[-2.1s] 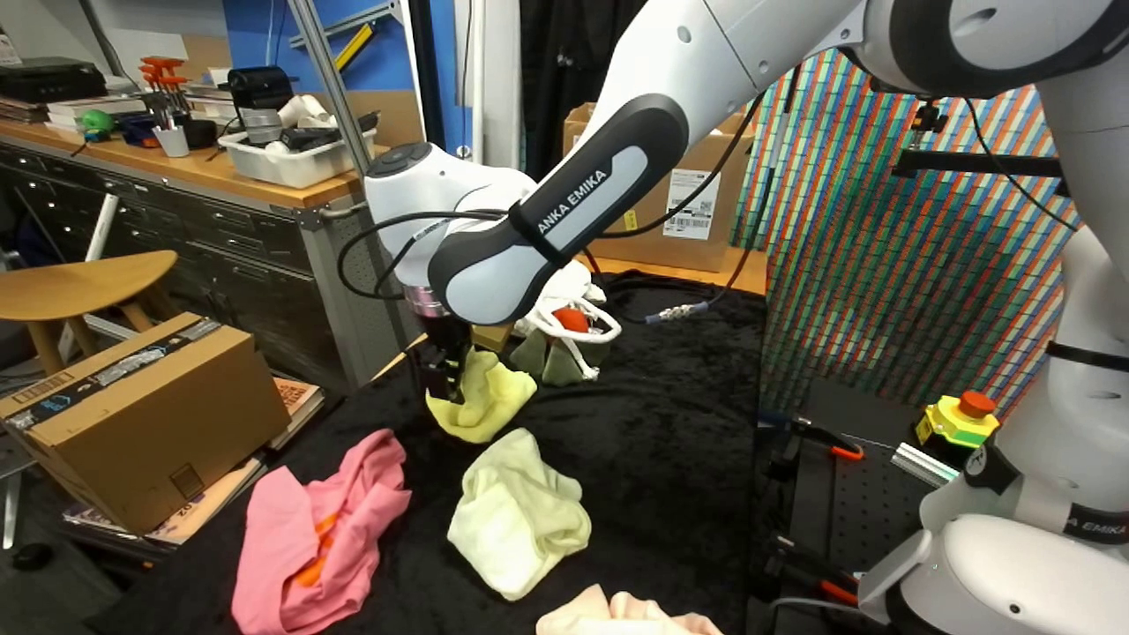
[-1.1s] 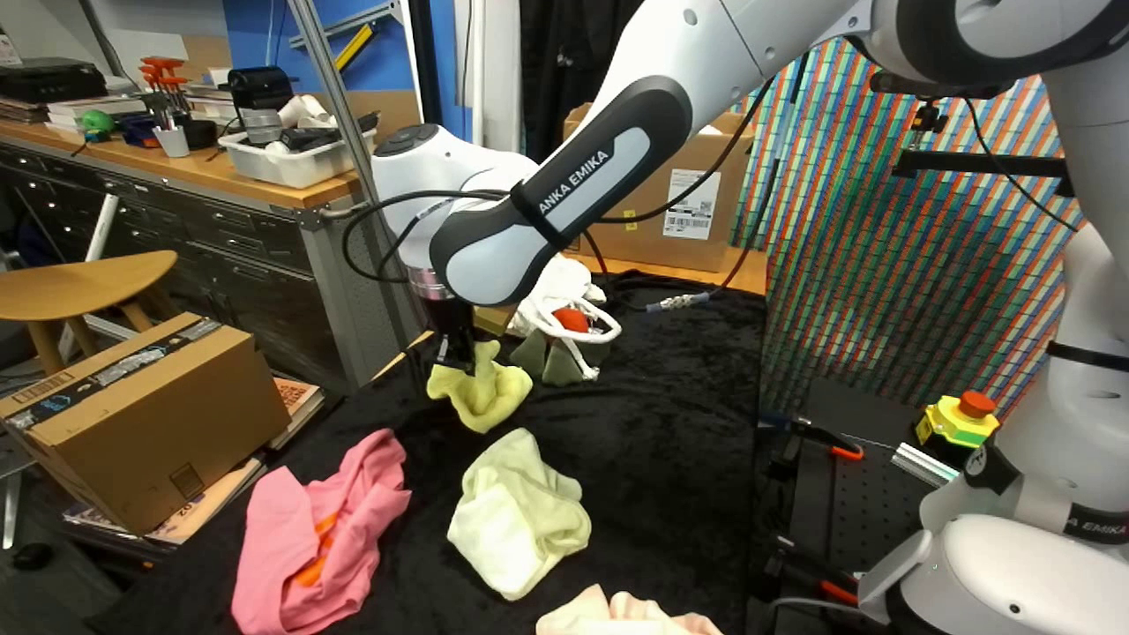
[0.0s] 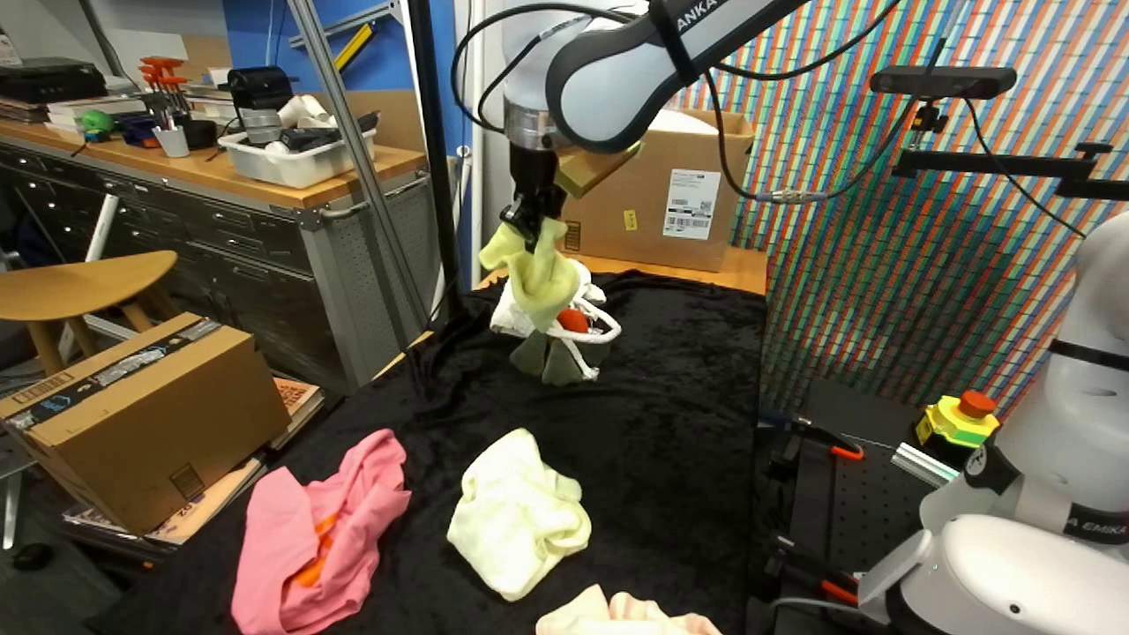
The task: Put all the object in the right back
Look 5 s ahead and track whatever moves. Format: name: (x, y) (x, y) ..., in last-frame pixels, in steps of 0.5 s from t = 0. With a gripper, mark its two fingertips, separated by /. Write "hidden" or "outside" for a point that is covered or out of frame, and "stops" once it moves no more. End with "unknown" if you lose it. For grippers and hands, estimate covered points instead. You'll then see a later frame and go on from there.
yellow cloth: (536, 275) (556, 259) (556, 275) (556, 292) stops
gripper: (535, 247)/(533, 248) (559, 228)/(558, 229) (559, 242)/(545, 250) (568, 239)/(531, 262) (546, 269)/(512, 303) (512, 323)/(487, 374) (476, 363)/(456, 419) (431, 390)/(411, 451) (398, 430)/(377, 499) (372, 449)/(348, 522) (364, 475)/(338, 549)

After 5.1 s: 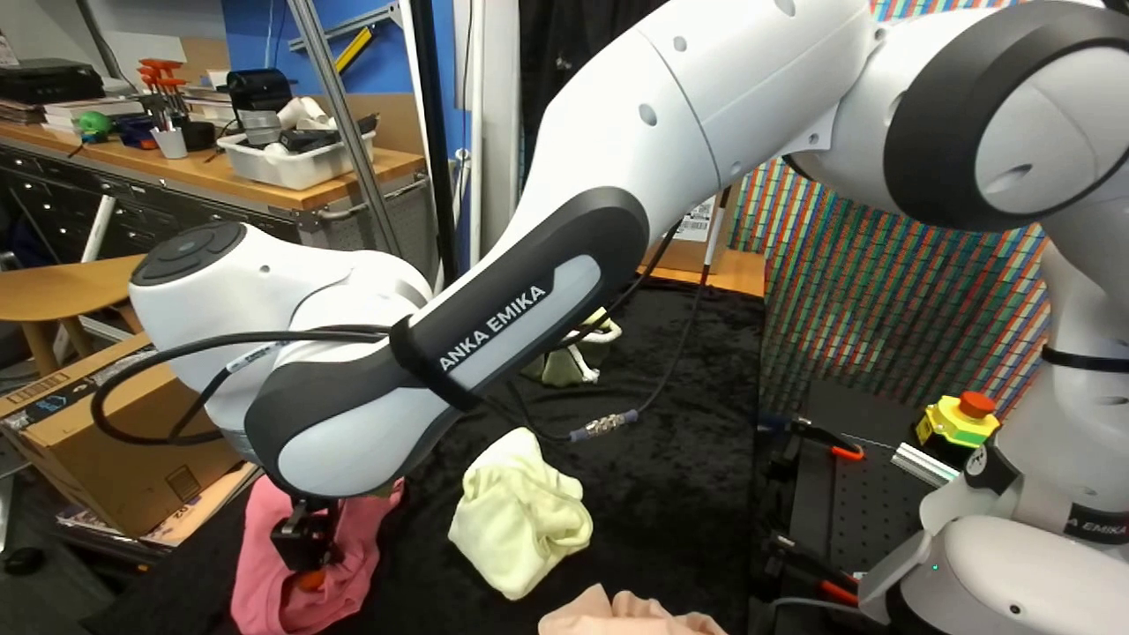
pink cloth with orange patch: (316, 538) (315, 537) (315, 534) (331, 533) (341, 536) (341, 542) (341, 542) (342, 540) (341, 540) (360, 513) (459, 385)
gripper: (361, 478)/(335, 552) (355, 491)/(339, 532) (345, 509)/(344, 511) (376, 508)/(376, 511) (400, 495)/(389, 535) (410, 471)/(391, 542) (412, 468)/(393, 539) (410, 495)/(402, 530) (403, 517)/(403, 517) (397, 438)/(397, 441) (456, 283)/(455, 284)

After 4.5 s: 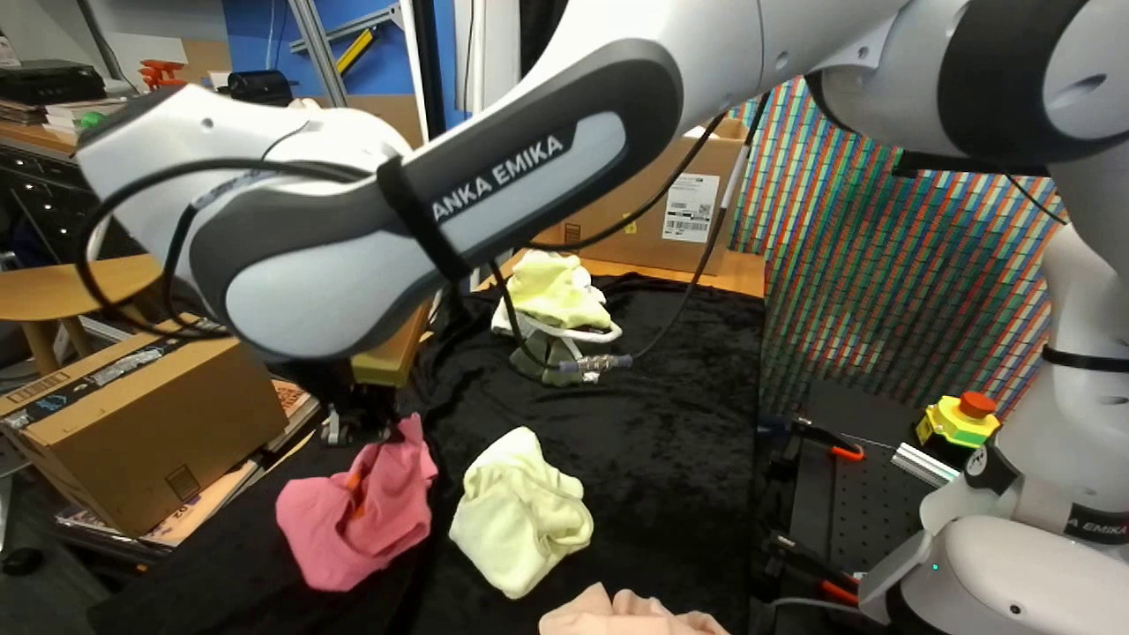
pink cloth with orange patch: (362, 512) (466, 376) (494, 388) stops
gripper: (398, 428)/(397, 430) (461, 274)/(461, 276) (533, 189)/(532, 190) (569, 185)/(566, 188) (589, 217)/(567, 241) (607, 279)/(585, 320) (642, 347)/(631, 397) (691, 408)/(695, 460) (711, 477)/(716, 537) (709, 537)/(708, 606) (695, 593)/outside

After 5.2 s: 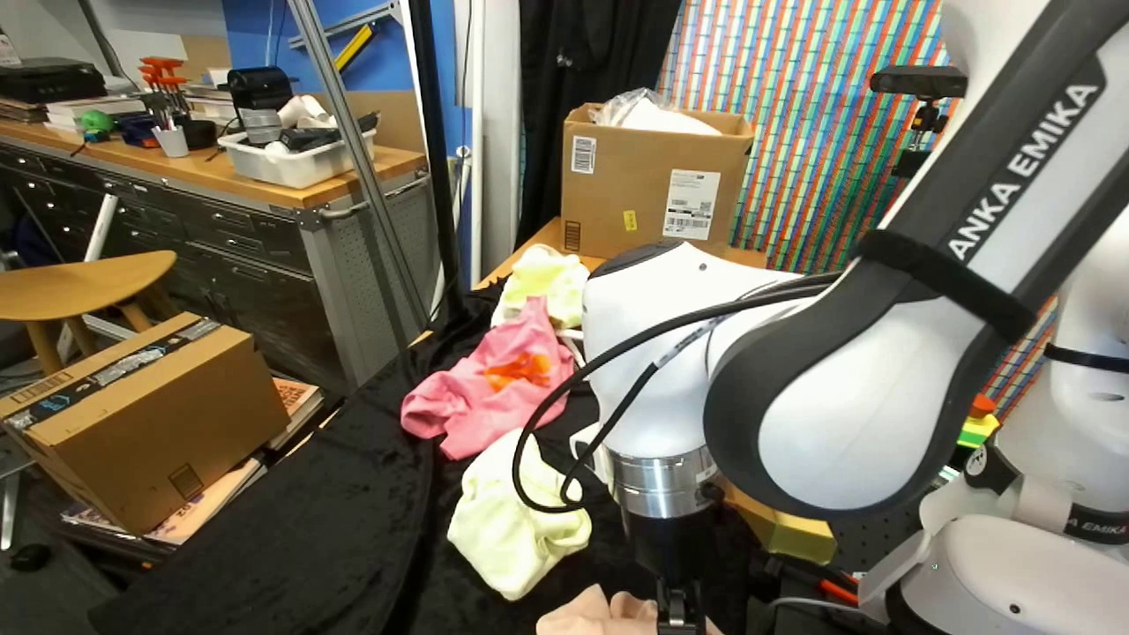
peach cloth with orange ring: (626, 626) (626, 626) (626, 626) (624, 629) (623, 630) (612, 603) (597, 567) (581, 532) (575, 369) (571, 295) (550, 279)
pale green cloth: (519, 513) (519, 513) (519, 513) (519, 513) (519, 513) (518, 511) (518, 508) (517, 505) (517, 455) (512, 495) (512, 507)
gripper: (687, 606)/outside (673, 619)/outside (651, 633)/outside outside outside outside outside (603, 490)/(601, 493) (606, 325)/(604, 325) (593, 248)/(591, 247) (564, 242)/(562, 242)

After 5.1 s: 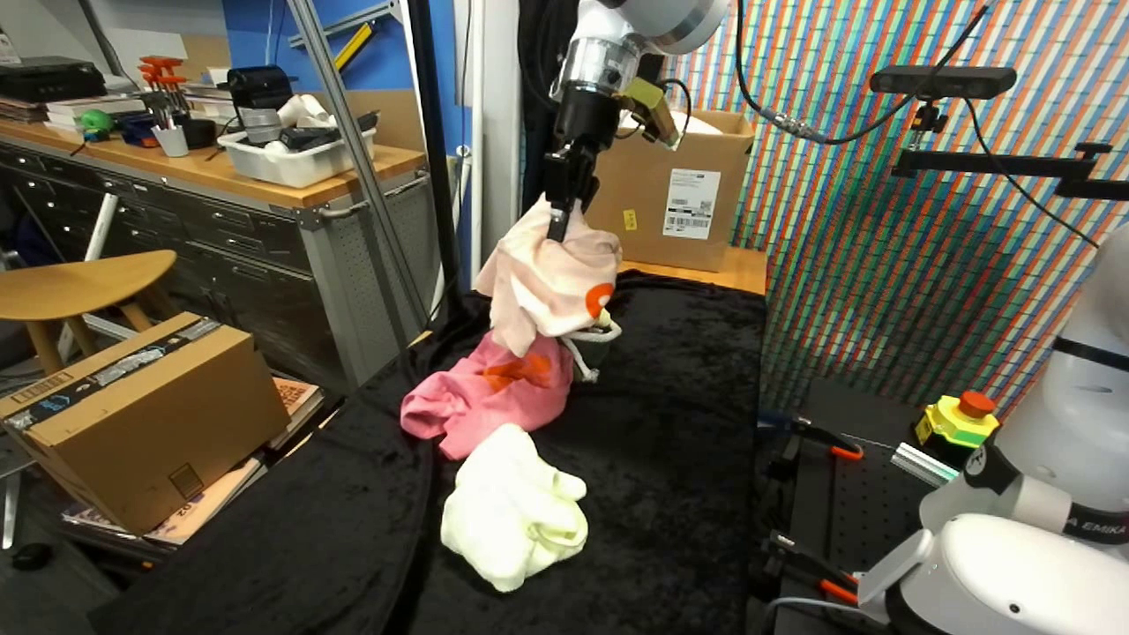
peach cloth with orange ring: (547, 279) (539, 295) (540, 305) (540, 305) (540, 305) (540, 305) (540, 305) hidden hidden hidden hidden
gripper: (561, 243)/(559, 242) (546, 261)/(544, 262) (561, 268)/(544, 276) (566, 238)/(536, 253) (559, 253)/(527, 274) (568, 361)/(540, 400) (593, 438)/(571, 488) (588, 466)/(569, 521) (562, 461)/(544, 518) (541, 461)/(527, 521) (532, 459)/(522, 521)

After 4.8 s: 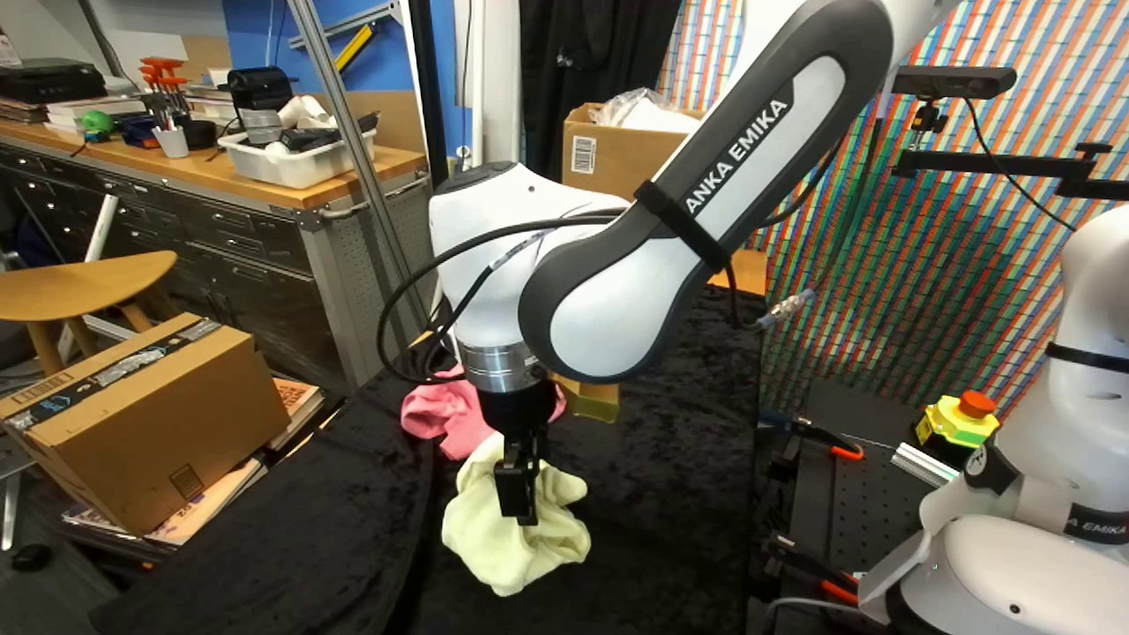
pale green cloth: (513, 513) (507, 517) (509, 516) (511, 514) (513, 511) (512, 488) (498, 421) (498, 333) (513, 344) (516, 362) (516, 372)
gripper: (539, 457)/(529, 518) (513, 462)/(501, 524) (515, 469)/(504, 531) (519, 488)/(512, 529) (515, 505)/(515, 507) (514, 475)/(514, 477) (502, 412)/(501, 414) (499, 311)/(498, 312) (514, 327)/(513, 328) (522, 365)/(522, 366) (522, 355)/(518, 362)

